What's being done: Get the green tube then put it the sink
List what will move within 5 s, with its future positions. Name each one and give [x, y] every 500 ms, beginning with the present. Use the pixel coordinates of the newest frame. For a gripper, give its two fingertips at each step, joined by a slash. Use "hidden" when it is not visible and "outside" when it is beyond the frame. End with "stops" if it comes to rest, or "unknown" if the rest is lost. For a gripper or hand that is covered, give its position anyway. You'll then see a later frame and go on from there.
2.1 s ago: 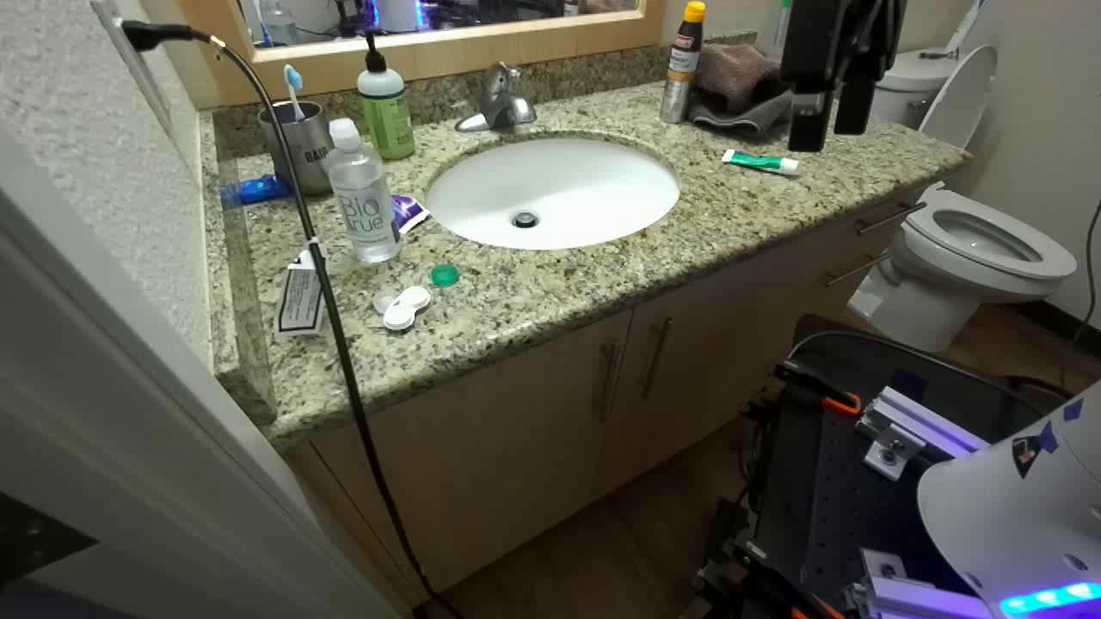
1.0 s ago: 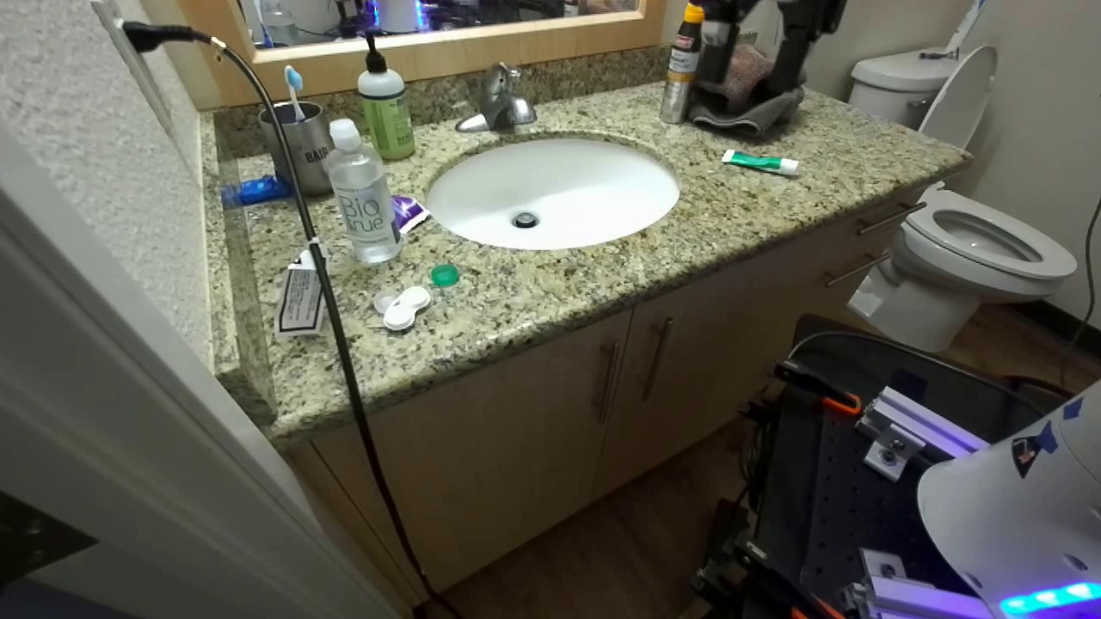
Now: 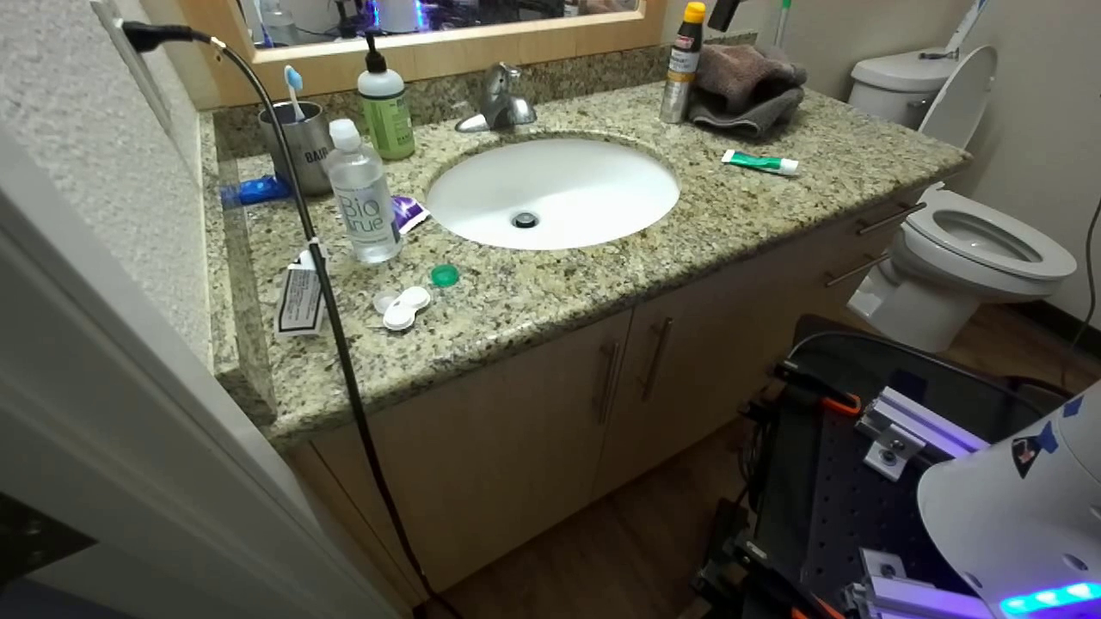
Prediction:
gripper: [712, 24]/outside [675, 23]/[621, 17] outside [709, 19]/[652, 26] [744, 32]/[685, 45] [741, 53]/[695, 73] [764, 71]/[730, 98] [756, 93]/[735, 123] [761, 126]/[761, 158] [767, 117]/[751, 146] [772, 130]/[751, 158]

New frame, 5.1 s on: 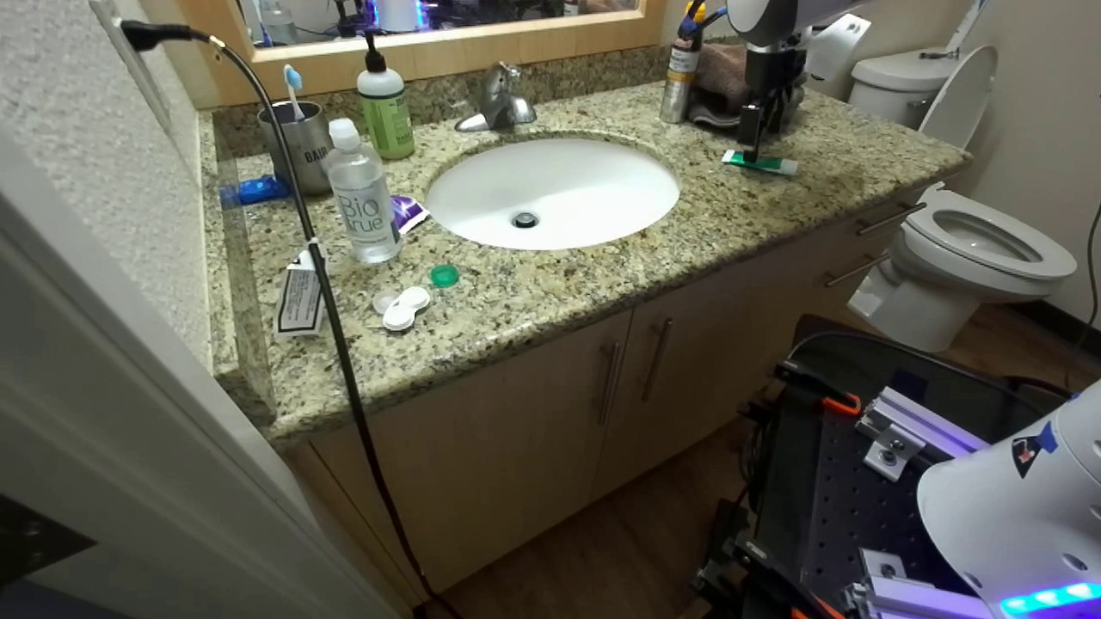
green toothpaste tube: [760, 162] [760, 162] [760, 162] [759, 166] [760, 163] [737, 100] [706, 15] [645, 12] [588, 24] [581, 46] [564, 84]
gripper: [771, 132]/[752, 159] [771, 135]/[753, 161] [758, 148]/[738, 173] [759, 159]/[746, 172] [763, 164]/[757, 169] [725, 107]/[723, 109] [691, 10]/[690, 13] outside [573, 21]/[572, 25] [573, 36]/[571, 39] [574, 35]/[566, 46]

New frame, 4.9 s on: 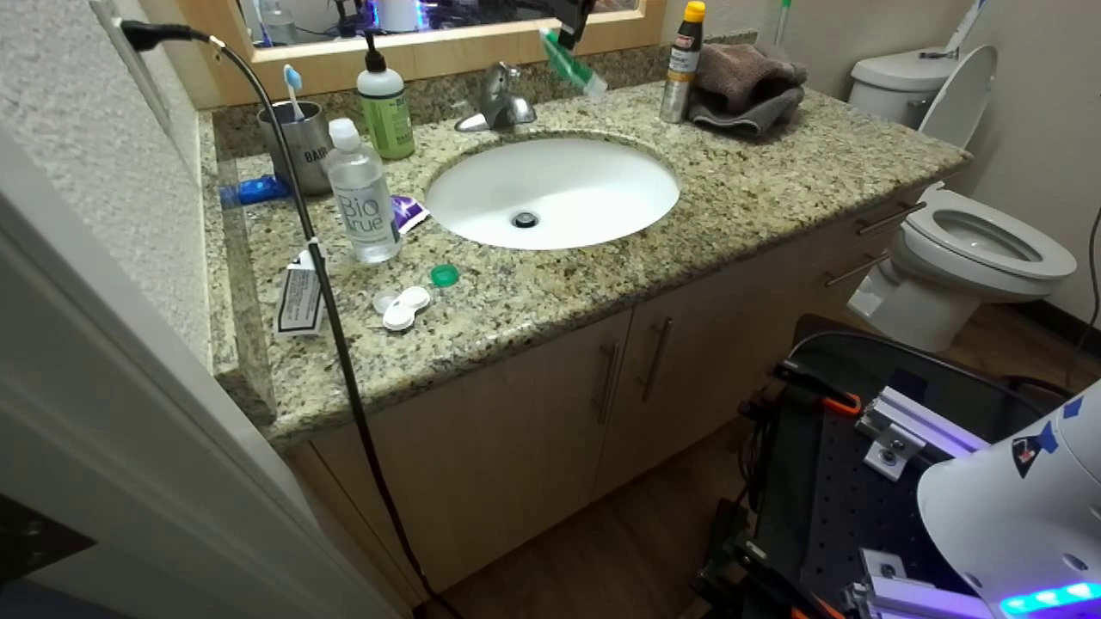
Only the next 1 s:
green toothpaste tube: [573, 65] [508, 209] [509, 215]
gripper: [571, 35]/[566, 43] [611, 48]/[592, 76] [674, 2]/[640, 37]

